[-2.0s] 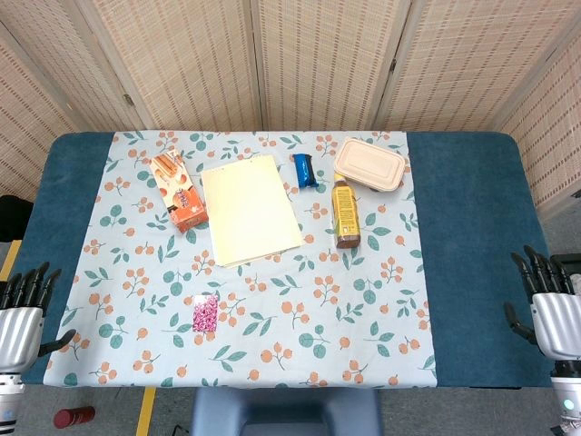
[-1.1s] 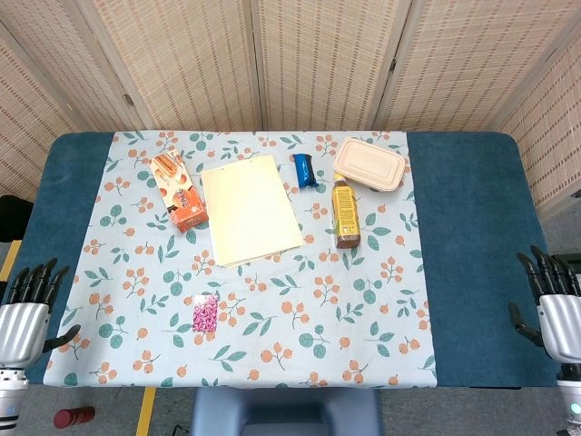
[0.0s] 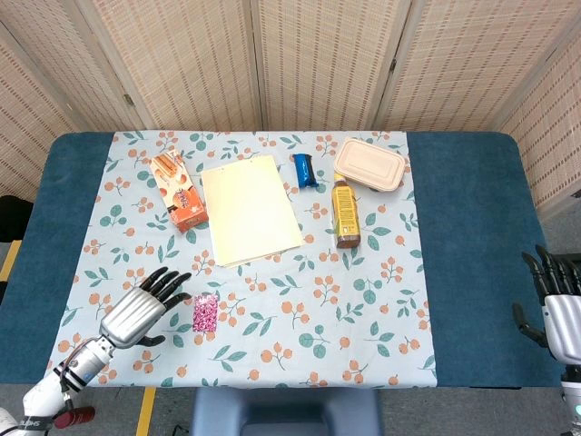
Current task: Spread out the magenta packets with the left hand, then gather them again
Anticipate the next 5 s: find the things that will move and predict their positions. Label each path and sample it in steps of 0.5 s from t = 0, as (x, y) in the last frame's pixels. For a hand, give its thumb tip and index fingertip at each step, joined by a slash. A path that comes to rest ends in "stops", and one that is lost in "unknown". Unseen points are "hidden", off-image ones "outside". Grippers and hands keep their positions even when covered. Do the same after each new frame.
magenta patterned packet: (205, 312) (205, 312) (205, 312) (205, 312) (201, 312) (189, 311) (179, 310) (179, 310) (179, 310) (177, 310) (170, 310)
magenta patterned packet: hidden hidden hidden hidden hidden (200, 311) (198, 311) (198, 311) (198, 311) (190, 311) (172, 310)
left robot hand: (164, 338)/(191, 296) (187, 348)/(206, 313) (200, 353)/(210, 315) (210, 351)/(212, 313) (209, 349)/(211, 312) (193, 345)/(193, 309) (185, 343)/(184, 307) (204, 345)/(205, 307) (209, 347)/(208, 310) (202, 346)/(201, 309) (188, 345)/(185, 309)

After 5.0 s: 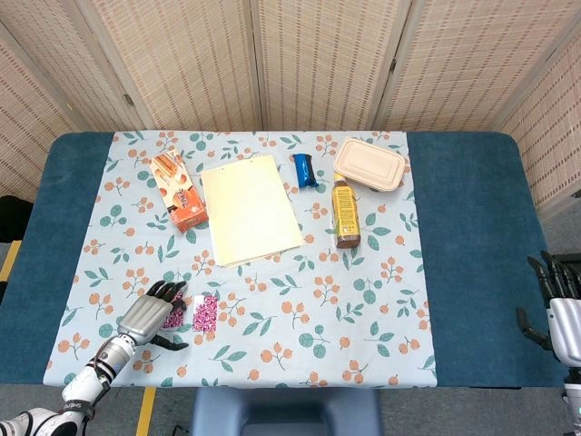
magenta patterned packet: (170, 310) (167, 312) (156, 313) (146, 314) (148, 314) (148, 314) (148, 314) (148, 314) (145, 316) stops
left robot hand: (188, 345)/(185, 309) (185, 342)/(182, 305) (170, 341)/(164, 305) (155, 340)/(148, 304) (168, 342)/(162, 306) (159, 347)/(151, 312) (169, 344)/(163, 309) (172, 345)/(167, 309) (164, 349)/(157, 313) (155, 350)/(147, 315) (161, 350)/(153, 315)

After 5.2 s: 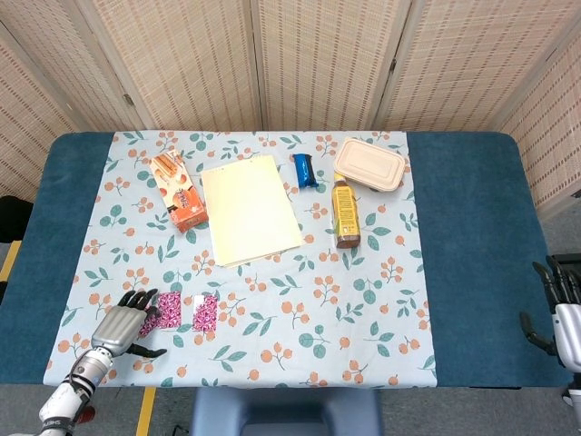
magenta patterned packet: (205, 312) (205, 312) (205, 312) (205, 312) (205, 312) (205, 312) (205, 312) (203, 312) (178, 307) (147, 309) (134, 312)
left robot hand: (166, 351)/(159, 315) (155, 353)/(148, 317) (172, 338)/(182, 296) (187, 336)/(199, 293) (200, 338)/(213, 294) (202, 337)/(213, 293) (201, 335)/(210, 293) (200, 332)/(208, 293) (173, 325)/(179, 288) (144, 328)/(146, 291) (133, 331)/(133, 294)
right robot hand: (523, 312)/(534, 263) (521, 312)/(531, 263) (529, 313)/(541, 263) (529, 312)/(540, 263) (530, 312)/(542, 263) (532, 313)/(544, 264) (532, 314)/(544, 264) (533, 314)/(546, 265) (531, 312)/(543, 263) (529, 309)/(541, 259) (529, 308)/(541, 259)

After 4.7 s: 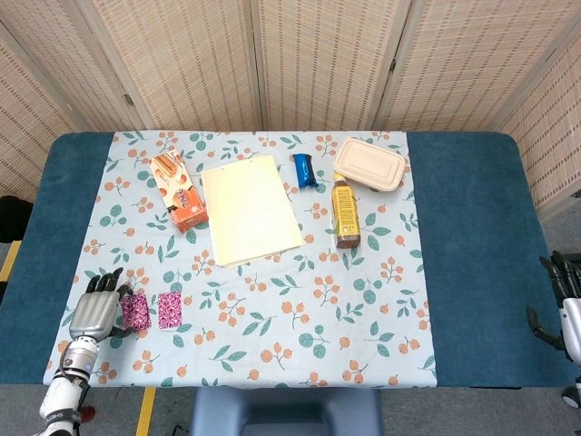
magenta patterned packet: (170, 310) (170, 310) (170, 310) (170, 310) (170, 310) (170, 310) (170, 310) (170, 310) (170, 310) (169, 311) (152, 311)
left robot hand: (133, 330)/(133, 293) (133, 332)/(133, 295) (133, 333)/(133, 296) (134, 332)/(135, 292) (138, 334)/(141, 286) (158, 334)/(165, 287) (165, 334)/(171, 290) (165, 333)/(171, 291) (166, 331)/(171, 291) (165, 331)/(169, 293) (148, 331)/(150, 293)

